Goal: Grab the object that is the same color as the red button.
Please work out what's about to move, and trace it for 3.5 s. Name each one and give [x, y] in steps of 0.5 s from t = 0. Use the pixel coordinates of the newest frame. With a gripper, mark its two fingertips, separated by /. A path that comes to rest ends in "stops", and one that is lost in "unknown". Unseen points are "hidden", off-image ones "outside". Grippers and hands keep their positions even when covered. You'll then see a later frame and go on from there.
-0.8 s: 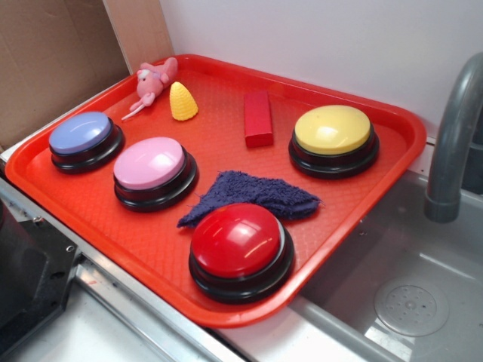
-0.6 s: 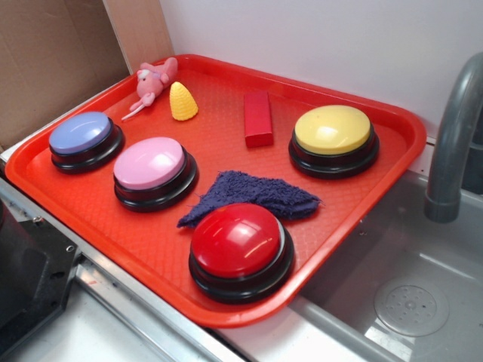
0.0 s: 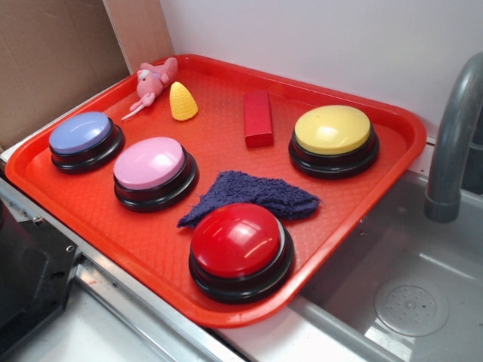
red rectangular block: [258, 119] [258, 119] [258, 119] [258, 119] [258, 119] [261, 118] [262, 118] [245, 112]
robot's right gripper: outside [158, 52]/[226, 44] [209, 91]/[274, 83] [215, 103]/[272, 93] [241, 126]/[295, 118] [241, 130]/[293, 125] [250, 130]/[288, 127] [239, 105]/[276, 103]

